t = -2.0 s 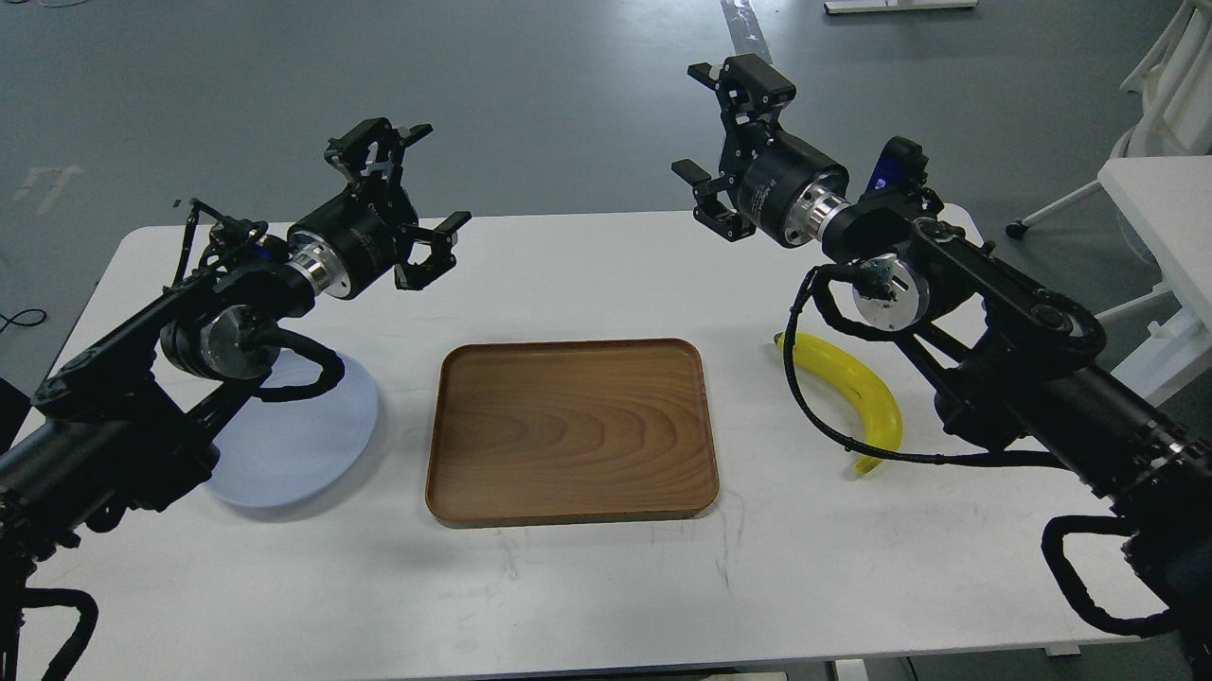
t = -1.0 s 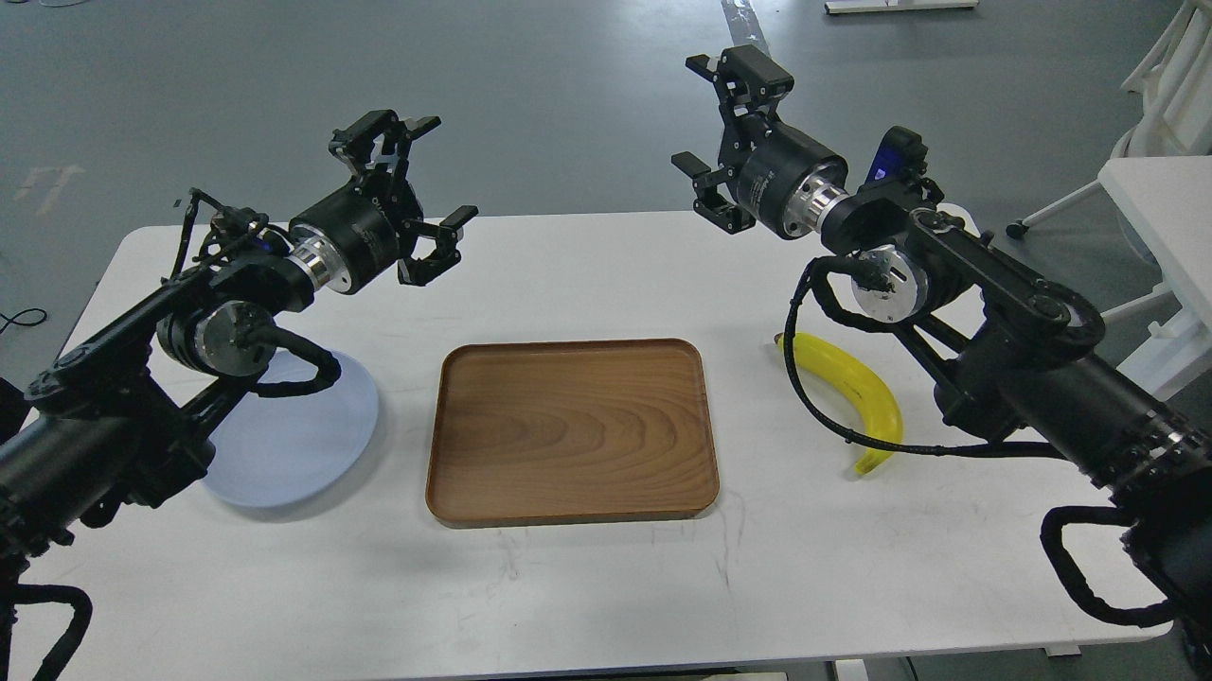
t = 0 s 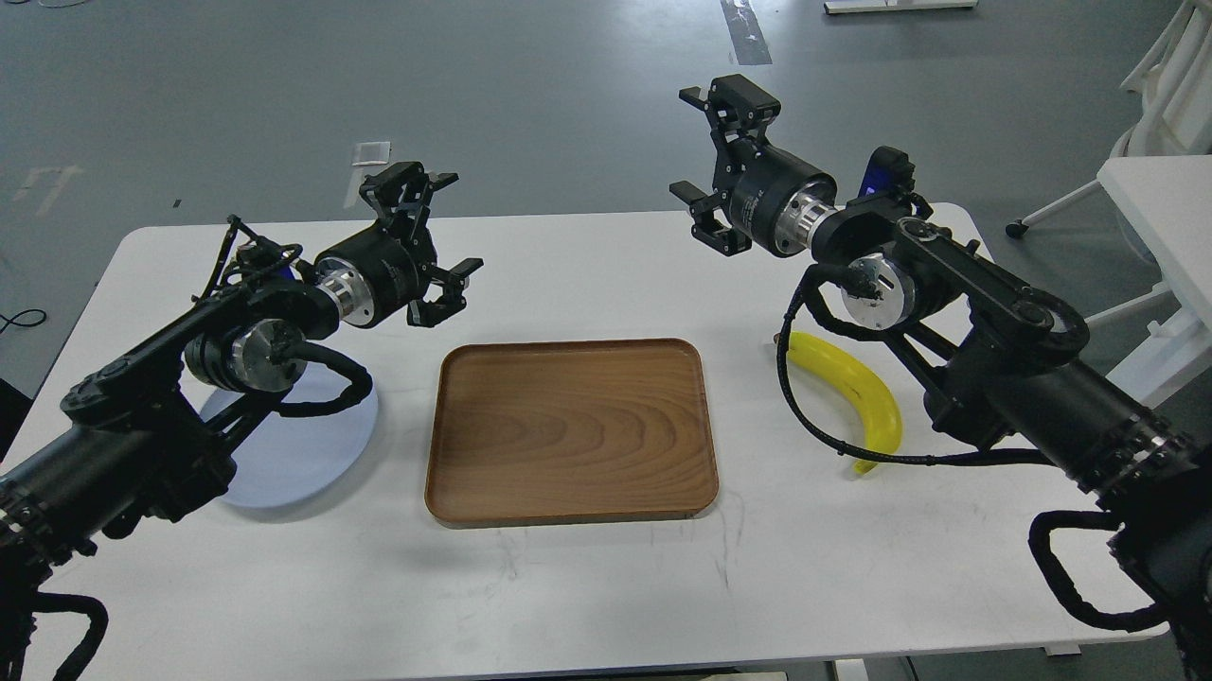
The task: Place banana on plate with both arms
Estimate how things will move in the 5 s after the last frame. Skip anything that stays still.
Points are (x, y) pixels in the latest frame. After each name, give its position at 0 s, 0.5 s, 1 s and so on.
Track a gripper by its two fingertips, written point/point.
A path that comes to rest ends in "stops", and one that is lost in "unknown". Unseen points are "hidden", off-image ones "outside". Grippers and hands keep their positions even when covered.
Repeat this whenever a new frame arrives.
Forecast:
light blue plate: (286, 428) (286, 428) (286, 428) (286, 428) (286, 428) (286, 428) (286, 428) (286, 428) (283, 426) (309, 407) (342, 371)
robot's left gripper: (449, 175)/(476, 252) (458, 170)/(487, 248) (441, 118)/(450, 195) (424, 245)/(370, 259) (289, 338)/(222, 331) (249, 378)/(178, 371) (238, 386)/(176, 385) (225, 408)/(199, 409) (204, 417)/(204, 417) (226, 383)/(226, 383) (269, 331)/(269, 331)
robot's right gripper: (687, 94)/(675, 181) (690, 93)/(677, 179) (696, 82)/(681, 170) outside/(686, 57) outside/(682, 41) outside/(684, 31) outside/(685, 35) outside/(687, 40) outside/(691, 41) outside/(692, 38) outside/(699, 30)

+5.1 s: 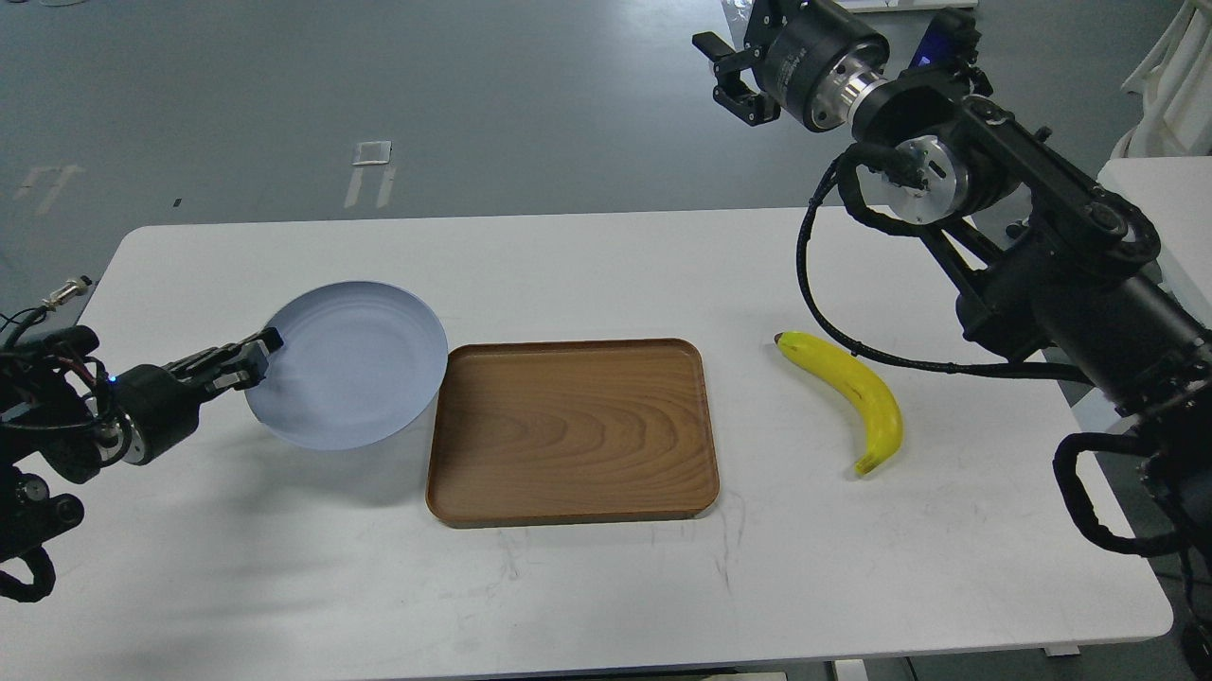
light blue plate: (347, 365) (509, 356) (566, 401) (583, 413) (582, 425) stops
robot's left gripper: (276, 331)/(276, 331) (437, 319)/(437, 319) (510, 351)/(510, 351) (521, 365)/(521, 365) (543, 372)/(492, 359) (497, 103)/(471, 149) outside/(455, 82) (400, 20)/(446, 110) (409, 54)/(451, 139) (408, 70)/(448, 153) (399, 79)/(438, 161)
robot's right gripper: outside/(699, 30) outside/(708, 29) outside/(713, 29) outside/(723, 25) outside/(726, 27) outside/(733, 40) (749, 24)/(725, 118) (812, 121)/(864, 147) (866, 267)/(929, 267) (854, 354)/(916, 346) (845, 387)/(906, 378)

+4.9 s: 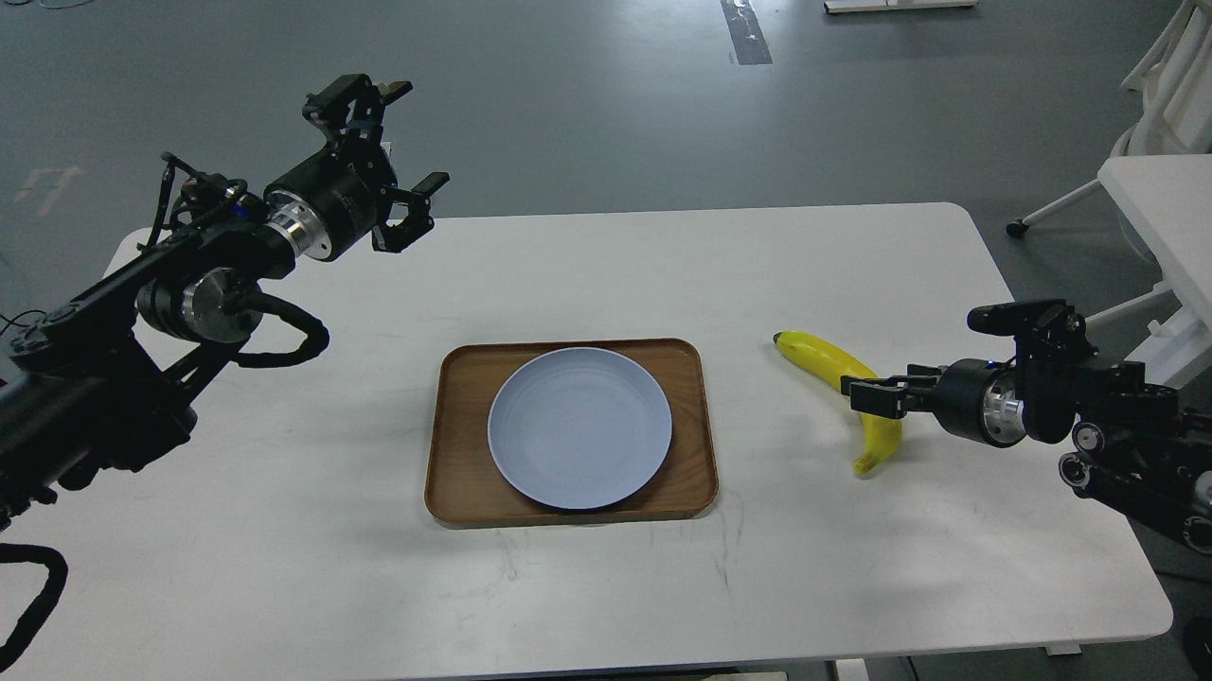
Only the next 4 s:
yellow banana: (852, 392) (852, 392) (846, 380) (824, 341) (693, 329) (615, 375) (596, 396) stops
robot's left gripper: (399, 76)/(438, 159) (395, 84)/(434, 167) (396, 94)/(432, 175) (390, 97)/(426, 178) (388, 97)/(423, 178) (365, 98)/(402, 178) (349, 95)/(387, 176) (365, 95)/(402, 176) (399, 123)/(437, 200)
robot's right gripper: (845, 385)/(906, 376) (847, 400)/(891, 393) (855, 394)/(869, 391) (840, 361)/(844, 361) (682, 328)/(685, 327) (647, 390)/(658, 384) (602, 408)/(656, 380) (642, 207)/(698, 219) (747, 34)/(727, 125)

